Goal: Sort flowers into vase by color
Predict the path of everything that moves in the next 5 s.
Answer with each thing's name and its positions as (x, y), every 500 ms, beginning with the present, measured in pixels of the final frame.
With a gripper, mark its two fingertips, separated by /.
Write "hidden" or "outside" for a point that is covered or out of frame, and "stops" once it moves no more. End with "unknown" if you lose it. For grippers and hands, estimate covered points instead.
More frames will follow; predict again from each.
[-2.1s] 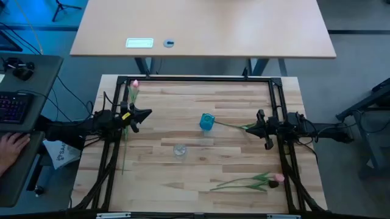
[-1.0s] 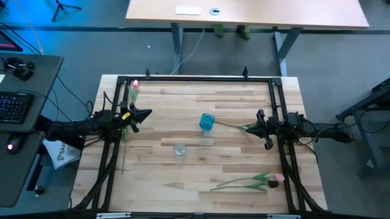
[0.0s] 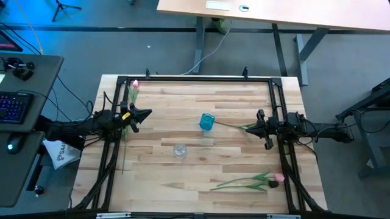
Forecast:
black tulip: (243, 125) (243, 125) (243, 125) (243, 125) (243, 125) (243, 125) (243, 125) (243, 125) (251, 109) (239, 96) (228, 83)
light wooden desk with grey legs: (277, 12) (281, 13) (289, 15) (298, 16) (298, 16) (298, 16) (298, 16) (298, 16) (298, 16) (302, 16) (306, 16)
robot's left gripper: (152, 111)/(152, 111) (152, 111)/(152, 111) (152, 111)/(152, 111) (152, 111)/(152, 111) (152, 111)/(152, 111) (152, 111)/(152, 111) (152, 111)/(152, 111) (150, 109)/(150, 109) (138, 93)/(138, 93) (163, 80)/(163, 80) (189, 101)/(189, 100)
robot's right gripper: (246, 131)/(246, 131) (246, 131)/(246, 131) (249, 126)/(249, 126) (263, 94)/(263, 94) (231, 101)/(231, 101) (241, 125)/(243, 119) (238, 130)/(238, 123) (240, 128)/(240, 127) (246, 109)/(246, 109) (222, 89)/(222, 89) (213, 87)/(213, 87)

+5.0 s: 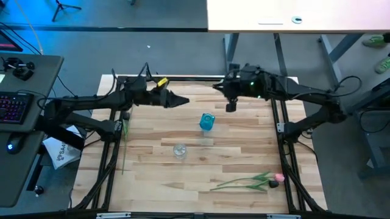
black tulip: (228, 83) (202, 94) (196, 96) (195, 98) (192, 92) (193, 81) (205, 75) (210, 85) (219, 91) (221, 92) (233, 102)
light wooden desk with grey legs: (306, 16) (319, 15) (333, 13) (346, 13) (354, 13) (358, 13) stops
robot's left gripper: (189, 101)/(189, 100) (188, 104)/(187, 99) (192, 108)/(191, 104) (195, 107)/(195, 105) (194, 101)/(194, 101) (188, 83)/(188, 83) (207, 86)/(207, 86) (209, 89)/(209, 89) (218, 96)/(219, 96) (218, 98)/(219, 99) (211, 100)/(213, 105)
robot's right gripper: (213, 87)/(213, 87) (203, 94)/(203, 94) (196, 97)/(196, 97) (195, 98)/(195, 98) (197, 96)/(196, 92) (221, 86)/(227, 74) (233, 94)/(240, 84) (231, 94)/(238, 85) stops

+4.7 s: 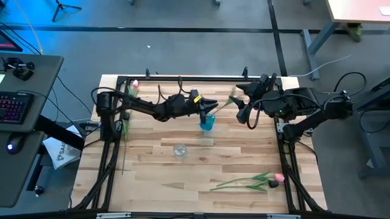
black tulip: (232, 102) (234, 102) (235, 102) (235, 102) (235, 102) (232, 98) (231, 97) (230, 100) (226, 102) (222, 103) (222, 103)
light wooden desk with grey legs: (358, 13) (360, 16) (362, 23) (363, 27) (363, 28) stops
robot's left gripper: (217, 102)/(218, 104) (206, 96)/(208, 102) (184, 86)/(186, 91) (183, 87)/(185, 91) (183, 87)/(185, 91) (182, 86)/(185, 90) (182, 86)/(185, 90) (182, 85)/(185, 89) (181, 84)/(184, 88) (181, 84)/(184, 88) (171, 75)/(174, 79)
robot's right gripper: (230, 97)/(236, 87) (230, 97)/(236, 87) (243, 121)/(245, 119) (247, 130)/(247, 130) (258, 104)/(258, 104) (247, 91)/(247, 91) (242, 93)/(242, 93) (236, 100)/(236, 100) (228, 89)/(228, 89) (221, 95)/(221, 95) (221, 110)/(221, 110)

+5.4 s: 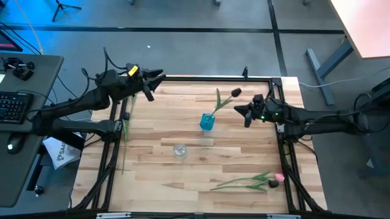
black tulip: (249, 186) (249, 186) (249, 186) (249, 186) (249, 186) (249, 186) (249, 186) (249, 186) (250, 186) (250, 187) (219, 148)
robot's left gripper: (163, 71)/(166, 75) (166, 74)/(168, 78) (166, 74)/(168, 78) (168, 76)/(170, 79) (178, 78)/(180, 82) (187, 96)/(188, 101) (186, 115)/(188, 120) (184, 121)/(186, 126) (184, 131)/(185, 136) (187, 126)/(187, 131) (180, 108)/(180, 115)
robot's right gripper: (234, 108)/(234, 108) (235, 134)/(235, 134) (235, 165)/(235, 165) (236, 173)/(236, 173) (238, 174)/(238, 174) (244, 181)/(243, 179) (253, 203)/(251, 195) (250, 193)/(251, 186) (248, 191)/(248, 184) (254, 187)/(254, 187) (232, 156)/(232, 156)

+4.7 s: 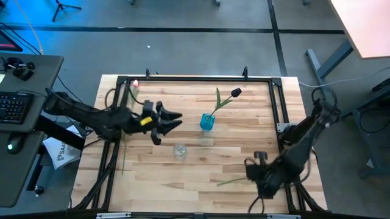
black tulip: hidden (219, 148) (207, 141) (205, 139) (204, 135) (201, 136) (196, 139) (196, 137) (195, 137) (193, 137) (191, 126)
robot's left gripper: (182, 115)/(182, 121) (189, 119)/(189, 128) (202, 129)/(202, 144) (205, 129)/(204, 145) (182, 118)/(184, 131) (192, 132)/(190, 136) (195, 132)/(193, 136) (197, 127)/(194, 131) (197, 132)/(197, 132) (191, 124)/(191, 124) (186, 138)/(186, 138)
robot's right gripper: (251, 178)/(251, 178) (218, 149)/(218, 149) (206, 137)/(206, 137) (201, 138)/(201, 138) (205, 133)/(205, 133) (199, 140)/(199, 140) (194, 138)/(194, 138) (194, 138)/(194, 138) (194, 138)/(194, 138) (198, 133)/(197, 131) (232, 111)/(228, 108)

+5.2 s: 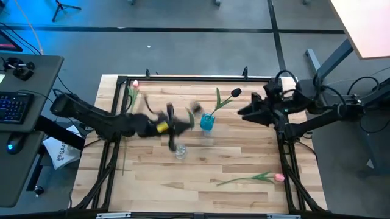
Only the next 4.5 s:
black tulip: (191, 120) (194, 87) (199, 82) (203, 90) (200, 97) stops
robot's left gripper: (195, 124)/(195, 124) (199, 95)/(199, 95) (202, 91)/(202, 91) (206, 97)/(206, 98) (203, 103)/(204, 109) (175, 104)/(178, 112) (137, 133)/(142, 140) (128, 139)/(132, 146) (124, 144)/(124, 144) (125, 143)/(125, 143)
robot's right gripper: (240, 118)/(236, 113) (229, 117)/(228, 111) (227, 104)/(229, 99) (229, 102)/(230, 97) (229, 106)/(229, 100) (231, 104)/(232, 97) (231, 98)/(233, 91) (230, 95)/(233, 88) (226, 95)/(229, 88) (219, 99)/(222, 93)

